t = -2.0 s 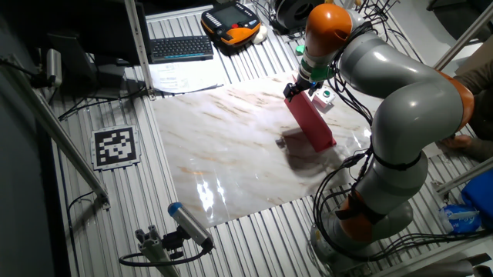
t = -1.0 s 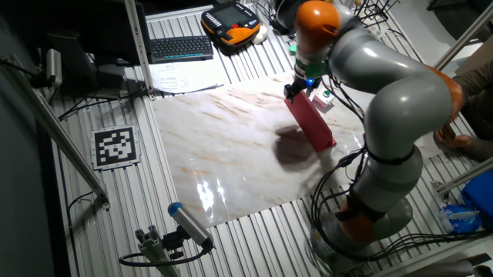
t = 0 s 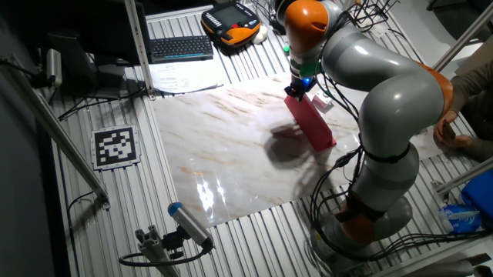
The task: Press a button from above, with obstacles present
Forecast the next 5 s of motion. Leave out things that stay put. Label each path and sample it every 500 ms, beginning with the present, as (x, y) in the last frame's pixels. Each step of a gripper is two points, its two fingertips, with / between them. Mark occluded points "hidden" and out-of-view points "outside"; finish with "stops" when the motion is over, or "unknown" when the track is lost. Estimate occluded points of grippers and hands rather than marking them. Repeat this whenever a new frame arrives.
gripper: (298, 98)/(299, 98) (298, 98)/(298, 98) (298, 98)/(298, 98) (298, 98)/(298, 98) (298, 98)/(298, 98) (298, 98)/(298, 98) (298, 98)/(298, 98) (298, 98)/(298, 98) (305, 89)/(307, 88) (314, 85)/(316, 84) (322, 86)/(324, 86)

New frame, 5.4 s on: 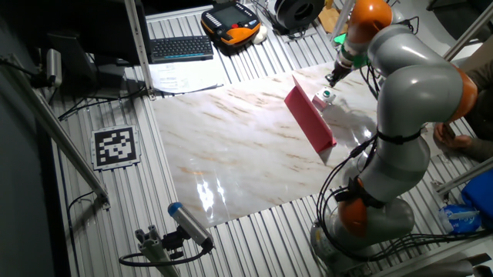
gripper: (333, 84)/(333, 84) (335, 83)/(337, 82) (333, 87)/(338, 84) (330, 87)/(335, 84) (326, 91)/(332, 88) (327, 92)/(332, 89) (327, 92)/(332, 89) (327, 92)/(332, 89) (328, 88)/(337, 84) (331, 84)/(334, 83) (332, 83)/(332, 83)

